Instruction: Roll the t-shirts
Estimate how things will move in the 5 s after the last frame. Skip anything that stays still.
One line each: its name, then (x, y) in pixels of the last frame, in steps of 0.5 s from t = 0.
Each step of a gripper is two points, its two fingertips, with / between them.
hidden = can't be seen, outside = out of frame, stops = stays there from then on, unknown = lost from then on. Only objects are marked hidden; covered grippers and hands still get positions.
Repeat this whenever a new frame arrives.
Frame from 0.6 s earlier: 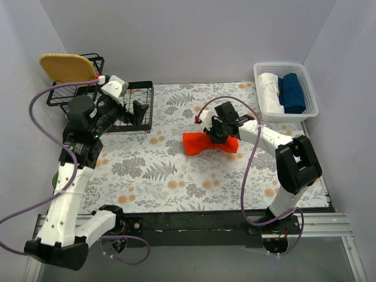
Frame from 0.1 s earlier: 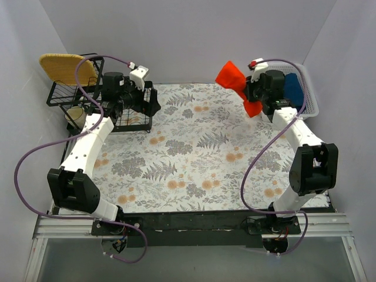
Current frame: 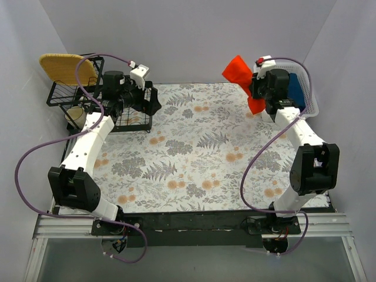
rolled orange t-shirt: (245, 83) (260, 79) (273, 75) (274, 79) (307, 73) (306, 77) (298, 84) (291, 86) (285, 88) (281, 90) (277, 91)
white plastic basket: (286, 92) (286, 92) (286, 92) (286, 92) (286, 92) (286, 92) (286, 92) (283, 92) (280, 93) (278, 93) (276, 94)
rolled white t-shirt: (270, 93) (270, 93) (270, 93) (270, 93) (270, 93) (270, 93) (270, 93) (267, 94) (263, 94) (261, 94) (259, 95)
rolled dark blue t-shirt: (291, 93) (291, 93) (291, 93) (291, 93) (291, 93) (291, 93) (291, 93) (289, 94) (285, 95) (283, 95) (281, 96)
robot's left gripper: (144, 97)/(162, 106) (152, 102)/(168, 110) (153, 104)/(169, 111) (157, 108)/(172, 114) (159, 109)/(173, 115) (164, 105)/(178, 111) (167, 108)/(181, 114) (168, 109)/(182, 115) (173, 109)/(186, 115) (175, 106)/(189, 112) (193, 105)/(194, 105)
robot's right gripper: (251, 86)/(253, 86) (281, 82)/(283, 82) (279, 80)/(281, 80) (283, 84)/(285, 84) (308, 75)/(310, 75) (307, 80)/(308, 80) (297, 87)/(298, 86) (283, 93)/(293, 88) (267, 93)/(279, 86) (256, 90)/(271, 84) (287, 73)/(287, 73)

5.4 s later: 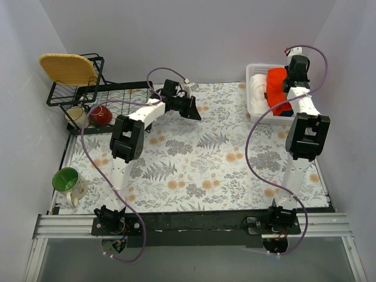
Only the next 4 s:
rolled orange t-shirt: (278, 90) (278, 90) (273, 90) (268, 90) (266, 91) stops
white plastic basket: (276, 94) (275, 94) (269, 93) (264, 93) stops
rolled white t-shirt: (259, 95) (259, 95) (253, 94) (249, 94) stops
rolled dark blue t-shirt: (281, 96) (281, 96) (275, 96) (271, 96) stops
robot's left gripper: (201, 119)/(201, 119) (199, 121)/(199, 121) (199, 121)/(199, 121) (204, 112)/(205, 112) (203, 123)/(204, 123) (203, 122)/(204, 122) (203, 123)/(203, 124) (195, 109)/(205, 114) (180, 97)/(194, 106)
robot's right gripper: (304, 77)/(304, 77) (305, 90)/(305, 90) (295, 95)/(295, 95) (301, 87)/(301, 87) (290, 90)/(290, 90) (275, 93)/(275, 93) (268, 94)/(268, 94) (263, 85)/(278, 81) (222, 97)/(237, 91)

